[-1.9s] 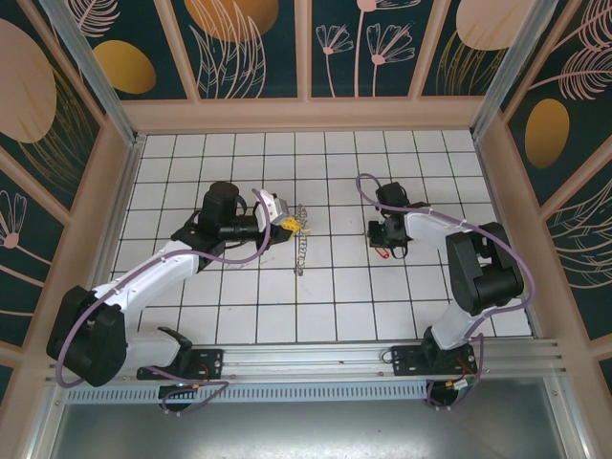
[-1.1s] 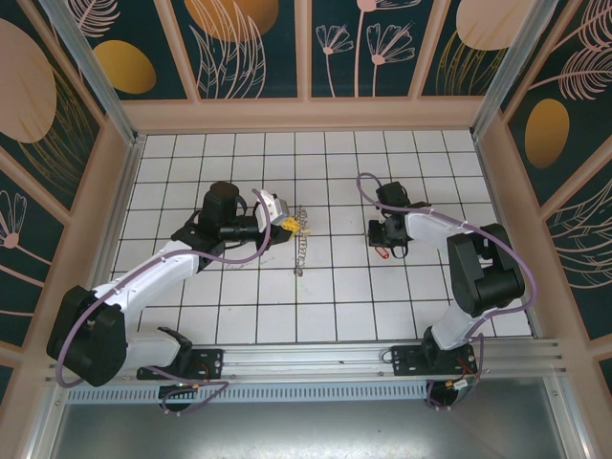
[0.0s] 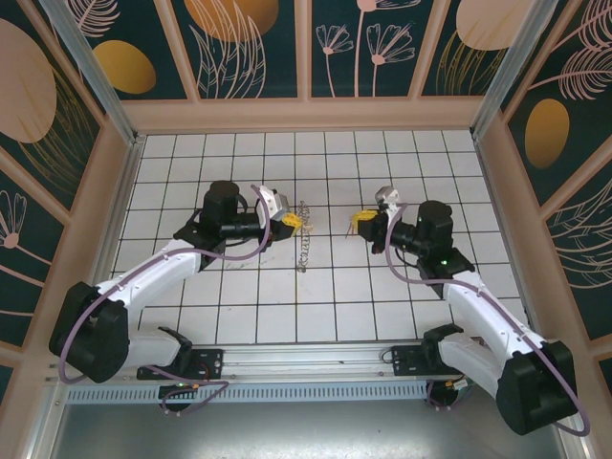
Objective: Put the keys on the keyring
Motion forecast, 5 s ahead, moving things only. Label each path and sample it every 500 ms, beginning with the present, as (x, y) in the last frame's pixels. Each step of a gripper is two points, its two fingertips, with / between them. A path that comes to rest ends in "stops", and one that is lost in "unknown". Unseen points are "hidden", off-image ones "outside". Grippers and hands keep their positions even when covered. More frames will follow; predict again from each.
key with red tag: (350, 229) (330, 228) (315, 226) (312, 225) (311, 224) (310, 224) (312, 224) (312, 235) stops
robot's right gripper: (353, 217)/(353, 217) (330, 222)/(330, 221) (313, 219)/(313, 219) (307, 218)/(307, 218) (307, 216)/(307, 216) (311, 216)/(311, 216) (315, 215)/(319, 209) (319, 228)/(320, 224) (313, 236)/(314, 231) stops

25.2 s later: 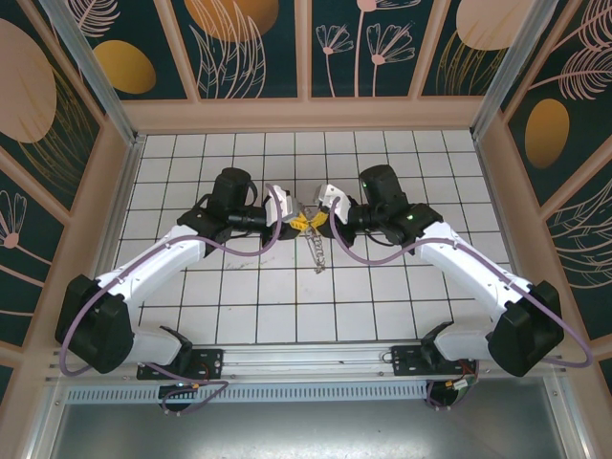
robot's right gripper: (313, 225)/(313, 225) (314, 226)/(314, 226) (315, 226)/(315, 224) (314, 228)/(315, 225) (317, 227)/(318, 225) (324, 225)/(325, 220) (316, 237)/(318, 227) (316, 233)/(318, 227) (326, 234)/(329, 225) (323, 233)/(325, 223) (314, 230)/(315, 222)

